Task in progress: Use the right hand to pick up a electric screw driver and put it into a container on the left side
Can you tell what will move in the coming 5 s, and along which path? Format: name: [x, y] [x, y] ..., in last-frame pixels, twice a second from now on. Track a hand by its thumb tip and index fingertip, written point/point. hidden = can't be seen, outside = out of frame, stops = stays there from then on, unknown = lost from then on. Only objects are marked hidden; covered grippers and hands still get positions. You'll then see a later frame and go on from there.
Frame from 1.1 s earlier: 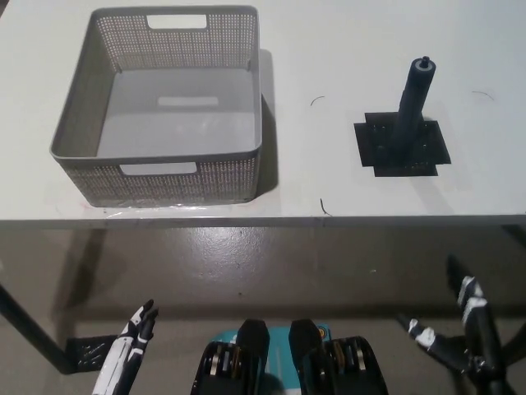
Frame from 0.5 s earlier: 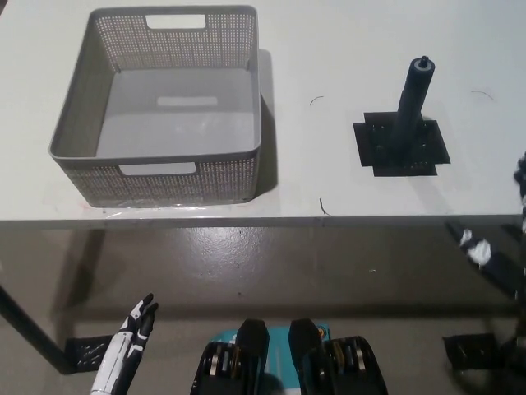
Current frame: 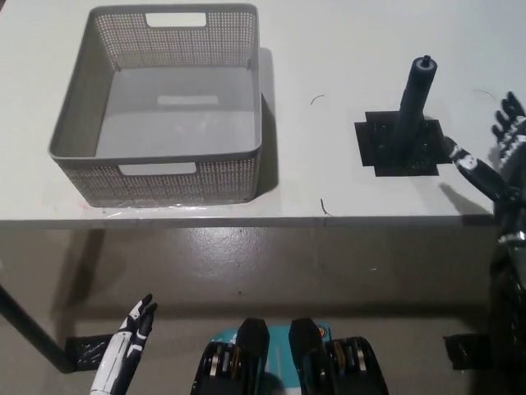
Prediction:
black electric screwdriver: [413, 105] [413, 105] [413, 105] [405, 103] [414, 98] [407, 85] [352, 21] [253, 11] [186, 32] [188, 70] [214, 111]
left robot hand: [155, 304]/[150, 295] [155, 304]/[150, 295] [155, 310]/[150, 301] [155, 312]/[151, 302] [158, 309]/[154, 299] [157, 314]/[153, 304] [156, 327]/[151, 317] [162, 347]/[157, 336] [168, 356]/[164, 346] [171, 359]/[168, 350] [173, 364]/[173, 355]
right robot hand: [445, 138]/[510, 93] [422, 127]/[471, 94] [391, 124]/[429, 101] [373, 94]/[404, 79] [395, 68]/[397, 49] [399, 67]/[406, 45] outside outside [136, 16]/[143, 0] [156, 44]/[157, 28] [191, 89]/[179, 75]

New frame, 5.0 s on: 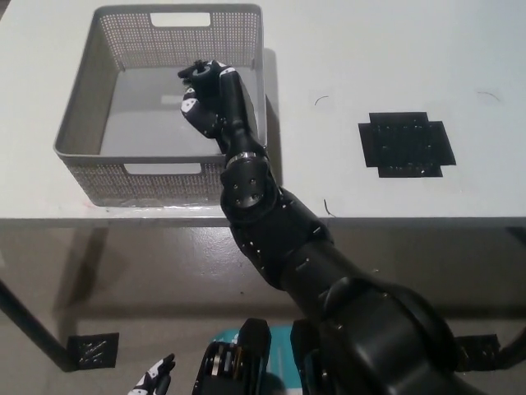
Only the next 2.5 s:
black electric screwdriver: [214, 111] [175, 145] [182, 138] [190, 129] stops
left robot hand: [173, 364]/[173, 355] [175, 368]/[176, 360] [181, 376]/[177, 364] [179, 375]/[175, 364] [173, 381]/[168, 370] [164, 379]/[160, 369]
right robot hand: [191, 89]/[179, 75] [156, 94]/[205, 40] [178, 65]/[228, 2] [272, 103]/[329, 33] [372, 237]/[435, 165] [392, 321]/[446, 262]

